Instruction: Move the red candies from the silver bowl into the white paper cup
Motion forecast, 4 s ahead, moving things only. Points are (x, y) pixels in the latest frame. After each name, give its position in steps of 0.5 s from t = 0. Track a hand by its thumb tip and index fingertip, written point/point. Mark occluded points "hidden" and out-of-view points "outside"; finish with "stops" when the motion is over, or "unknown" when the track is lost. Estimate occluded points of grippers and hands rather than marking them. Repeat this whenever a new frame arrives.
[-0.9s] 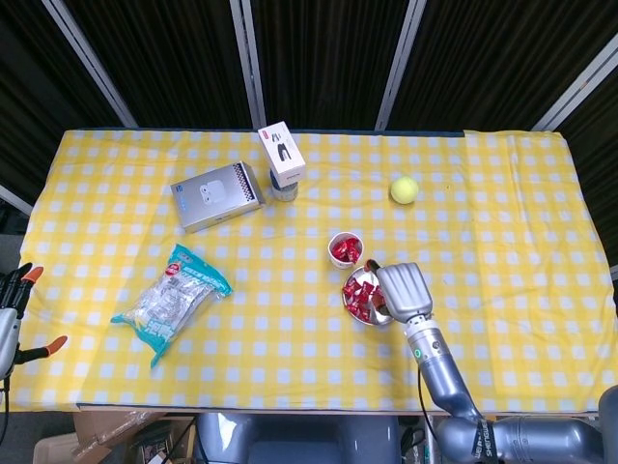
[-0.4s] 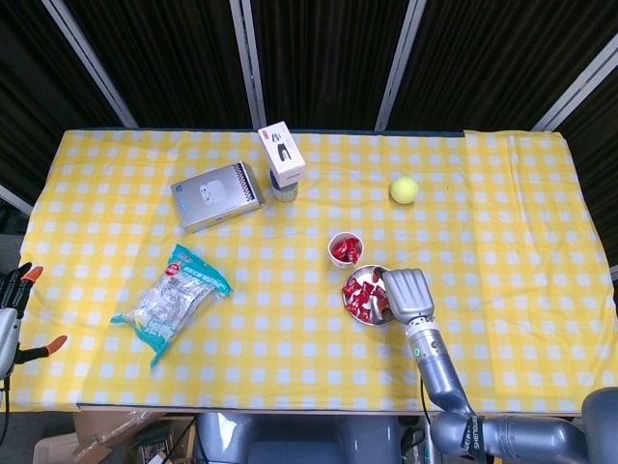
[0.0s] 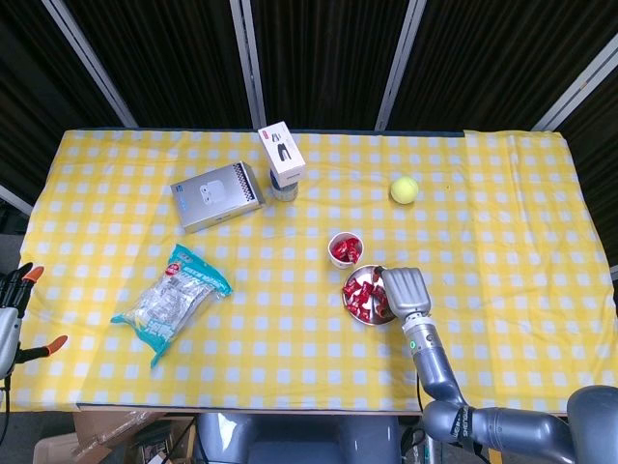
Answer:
red wrapped candy: (380, 294) (381, 294) (380, 292) (388, 274) (369, 246) (350, 245) stops
right robot hand: (378, 301)/(376, 281) (379, 299)/(380, 288) (378, 294)/(378, 288) (385, 276)/(385, 270) (367, 248)/(367, 242) (348, 246)/(348, 241) (343, 249)/(341, 231) (340, 251)/(336, 225) (387, 264)/(382, 224)

